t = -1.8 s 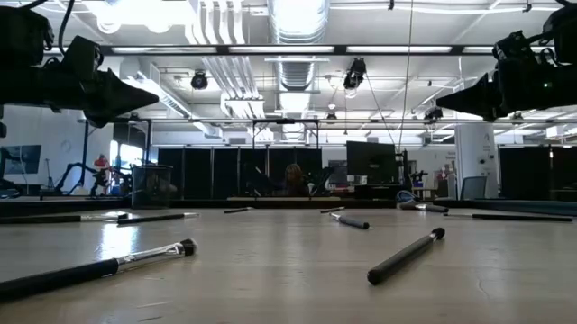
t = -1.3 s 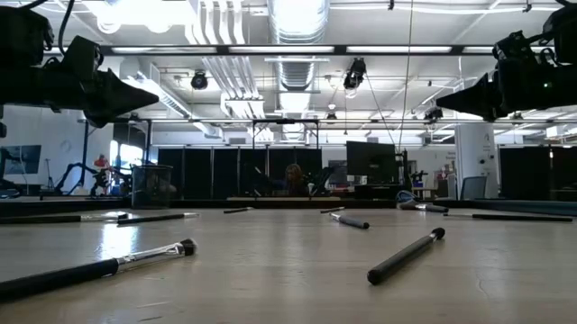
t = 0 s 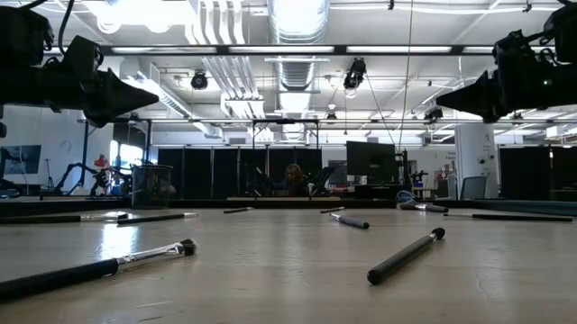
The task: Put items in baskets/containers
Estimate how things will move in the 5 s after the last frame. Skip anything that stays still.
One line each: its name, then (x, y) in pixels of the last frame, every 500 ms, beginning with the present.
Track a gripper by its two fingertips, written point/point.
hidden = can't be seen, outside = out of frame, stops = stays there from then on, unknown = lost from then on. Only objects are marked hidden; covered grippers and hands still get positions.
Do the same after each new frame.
large fluffy powder brush: (422, 207) (422, 207) (422, 207) (422, 207) (422, 207) (419, 207) (414, 203) (403, 179) (380, 138) (353, 88) (331, 77)
robot's left gripper: (157, 109)/(157, 109) (157, 107)/(157, 107) (157, 107)/(157, 107) (158, 111)/(158, 111) (158, 118)/(158, 118) (158, 118)/(158, 118) (159, 121)/(159, 121) (161, 114)/(161, 114) (175, 92)/(175, 92) (218, 83)/(218, 83) (262, 64)/(262, 64)
robot's right gripper: (436, 101)/(436, 101) (433, 98)/(433, 98) (420, 140)/(420, 140) (417, 182)/(421, 182) (408, 200)/(425, 201) (399, 215)/(415, 214) (404, 210)/(405, 210) (387, 169)/(387, 170) (369, 115)/(369, 115) (343, 63)/(343, 63) (308, 50)/(308, 50)

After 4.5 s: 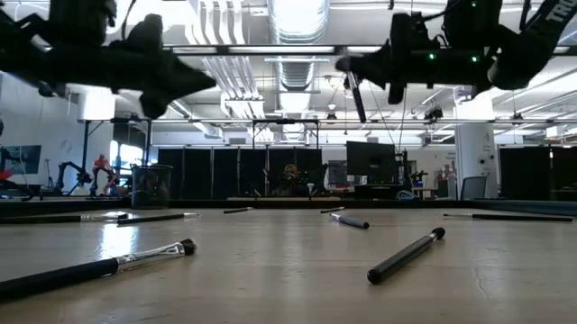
large fluffy powder brush: (353, 88) (331, 77) (308, 66) (285, 55) (281, 50) (276, 50) (263, 57) (228, 81) (204, 103) (195, 117) (191, 126)
robot's left gripper: (218, 83)/(218, 83) (262, 64)/(262, 64) (274, 65)/(277, 55) (274, 63)/(279, 49) (280, 56)/(285, 43) (282, 50)/(284, 45) (268, 56)/(270, 53) (226, 84)/(228, 82) (203, 106)/(205, 105) (196, 114)/(199, 114) (190, 128)/(193, 128)
robot's right gripper: (343, 63)/(343, 63) (308, 50)/(308, 50) (286, 40)/(286, 40) (282, 28)/(282, 28) (277, 16)/(278, 17) (275, 18)/(275, 18) (273, 26)/(278, 33) (288, 78)/(288, 78) (301, 94)/(301, 94) (309, 97)/(309, 97) (319, 94)/(319, 94)

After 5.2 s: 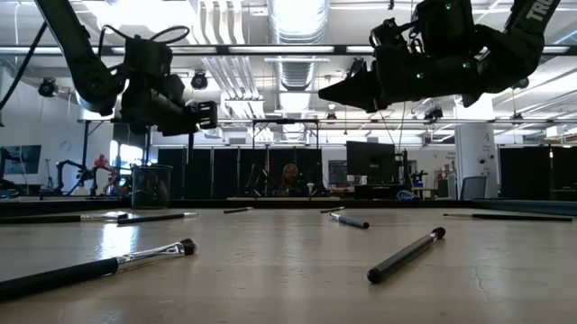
large fluffy powder brush: (191, 131) (190, 131) (187, 132) (178, 137) (165, 144) (152, 151) (149, 163) (149, 176) stops
robot's left gripper: (191, 129)/(194, 129) (189, 128)/(192, 128) (187, 129)/(190, 129) (180, 127)/(183, 127) (165, 129)/(168, 129) (150, 141)/(153, 141) (150, 152)/(153, 152) (148, 154)/(156, 155) (148, 143)/(155, 143) (182, 129)/(183, 129) (208, 145)/(208, 145)
robot's right gripper: (319, 95)/(319, 95) (319, 95)/(319, 95) (319, 95)/(319, 95) (319, 95)/(319, 95) (319, 96)/(319, 96) (319, 96)/(319, 96) (319, 96)/(319, 96) (319, 97)/(319, 97) (319, 97)/(319, 97) (319, 100)/(319, 100) (333, 114)/(333, 114)

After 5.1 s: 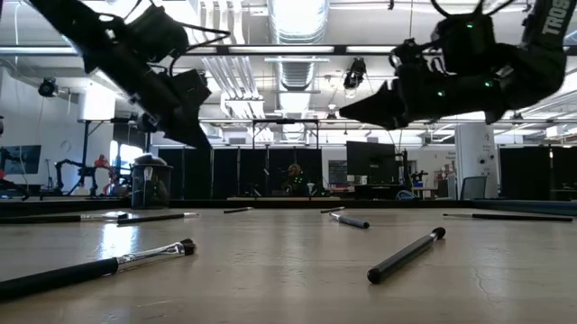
black makeup brush with long silver ferrule: (61, 219) (61, 219) (61, 219) (61, 219) (61, 219) (87, 191) (176, 144) (190, 124) (164, 136) (155, 156) (154, 168)
robot's left gripper: (206, 148)/(206, 148) (149, 157)/(152, 156) (118, 191)/(125, 192) (121, 204)/(126, 207) (116, 217)/(118, 219) (151, 163)/(151, 163) (217, 104)/(217, 104) (182, 105)/(182, 105) (159, 108)/(159, 108) (156, 139)/(156, 139) (155, 148)/(156, 148)
robot's right gripper: (341, 113)/(341, 113) (356, 117)/(356, 117) stops

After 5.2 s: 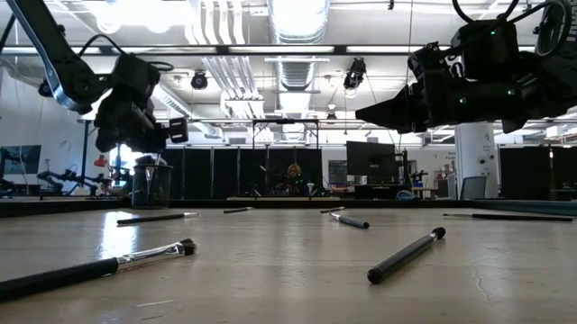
thin black makeup brush: (508, 217) (508, 217) (508, 217) (508, 217) (508, 217) (508, 217) (472, 186) (413, 135) (354, 84) (328, 82) (310, 92)
robot's left gripper: (157, 149)/(159, 148) (162, 133)/(165, 132) (215, 128)/(215, 127) (252, 131)/(252, 131) (261, 133)/(261, 133) (260, 134)/(260, 134) (268, 144)/(269, 142) (291, 97)/(292, 89) (320, 72)/(321, 63) (333, 57)/(334, 48) (338, 49)/(338, 47)
robot's right gripper: (355, 116)/(355, 116) (355, 119)/(355, 119) (343, 142)/(343, 142) (417, 172)/(417, 172) (449, 205)/(452, 205) (453, 221)/(454, 221) (417, 196)/(417, 196) (340, 94)/(340, 94) (334, 39)/(334, 39) (333, 30)/(333, 30) (332, 29)/(332, 29)

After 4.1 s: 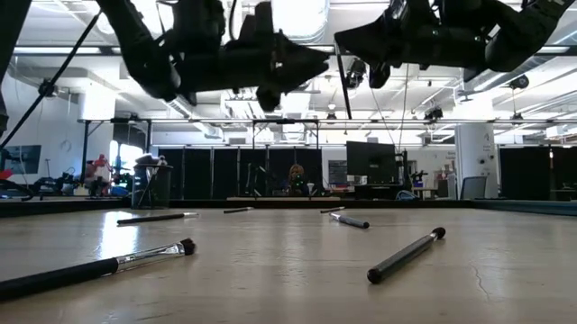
thin black makeup brush: (342, 74) (324, 84) (307, 94) (289, 104) (231, 123) (173, 141) (164, 157) (157, 172) (157, 181) stops
robot's left gripper: (324, 66)/(325, 57) (336, 56)/(338, 48) (336, 48)/(336, 47) (290, 80)/(290, 79) (210, 107)/(211, 106) (176, 118)/(177, 118) (157, 133)/(158, 133) (164, 142)/(165, 142) (159, 137)/(164, 137) (169, 129)/(169, 129) (202, 130)/(202, 130)
robot's right gripper: (334, 38)/(334, 38) (332, 29)/(332, 29) (333, 28)/(332, 30) (346, 63)/(344, 67) (365, 79)/(365, 79) (367, 82)/(367, 82) (368, 84)/(368, 84) (367, 83)/(367, 83) (367, 83)/(367, 83) (367, 86)/(367, 86) (367, 114)/(367, 114)

